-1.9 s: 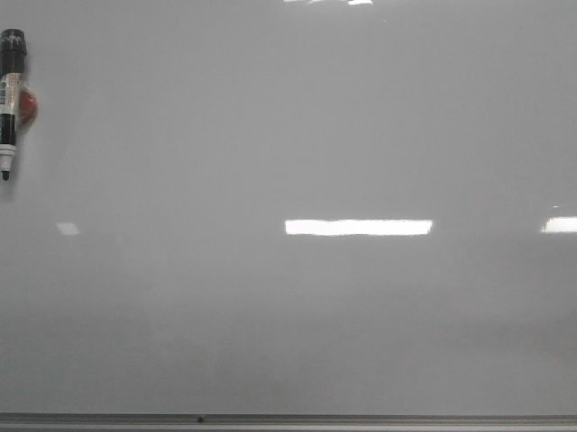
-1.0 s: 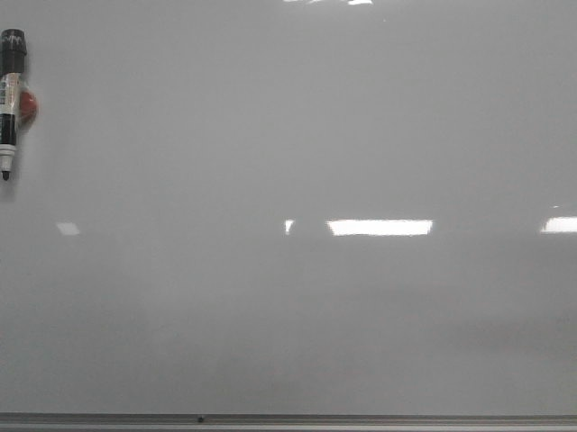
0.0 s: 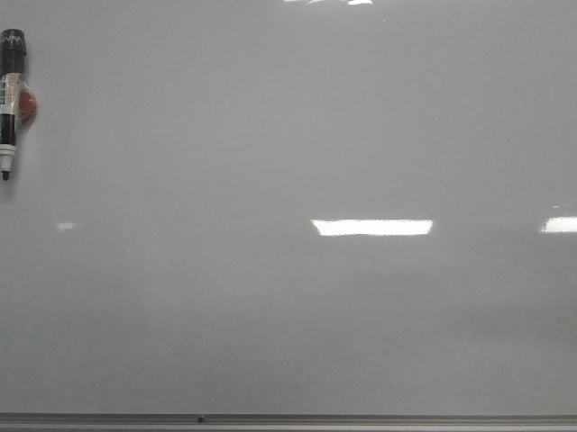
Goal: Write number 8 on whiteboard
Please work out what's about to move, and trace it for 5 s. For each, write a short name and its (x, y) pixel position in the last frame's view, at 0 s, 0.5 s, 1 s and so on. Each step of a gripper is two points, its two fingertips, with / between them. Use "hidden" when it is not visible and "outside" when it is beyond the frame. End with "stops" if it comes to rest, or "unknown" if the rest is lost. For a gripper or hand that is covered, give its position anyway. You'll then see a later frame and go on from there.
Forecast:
black marker with red magnet: (13, 102) (13, 102) (13, 102) (13, 102) (13, 102) (13, 102) (13, 102) (13, 102) (18, 100) (26, 66) (117, 58)
robot's left gripper: outside outside outside outside outside outside outside (2, 117)/(45, 118) (29, 125)/(42, 125) (1, 89)/(13, 91) (88, 85)/(92, 92)

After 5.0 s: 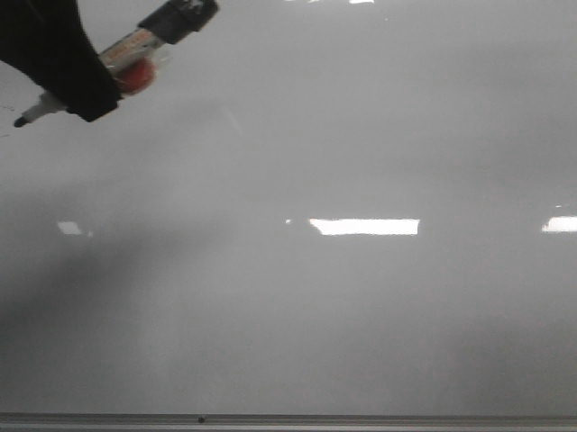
black marker with red magnet: (124, 58) (260, 68) (280, 72) (281, 72) (356, 68) (535, 11) (480, 26) (437, 39) (443, 41) (450, 43) (466, 30)
robot's left gripper: (102, 88)/(106, 95) (209, 109)/(209, 120) (230, 116)/(229, 128) (231, 115)/(230, 128) (204, 27)/(208, 64) outside outside outside outside outside outside
robot's right gripper: outside outside/(573, 55) (362, 52)/(365, 31) (333, 55)/(337, 47) (405, 48)/(406, 40) outside (514, 10)/(534, 9) (445, 59)/(463, 57) (480, 126)/(498, 124) (472, 82)/(490, 80) (477, 32)/(495, 29)

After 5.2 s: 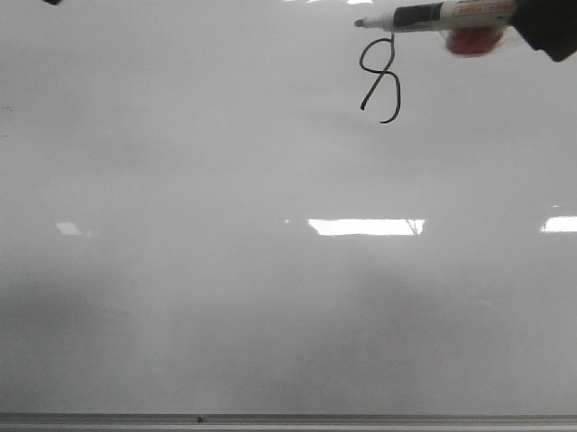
black marker with red magnet: (476, 19) (494, 95) (495, 94) (460, 89) (92, 3) hidden hidden (7, 87) stops
robot's left gripper: outside (322, 51)/(342, 87) (417, 100)/(433, 134) (394, 104)/(401, 119) outside outside outside/(5, 99) (2, 131)/(34, 131) outside outside outside
robot's right gripper: (530, 26)/(541, 20) outside outside outside outside outside outside outside outside outside outside

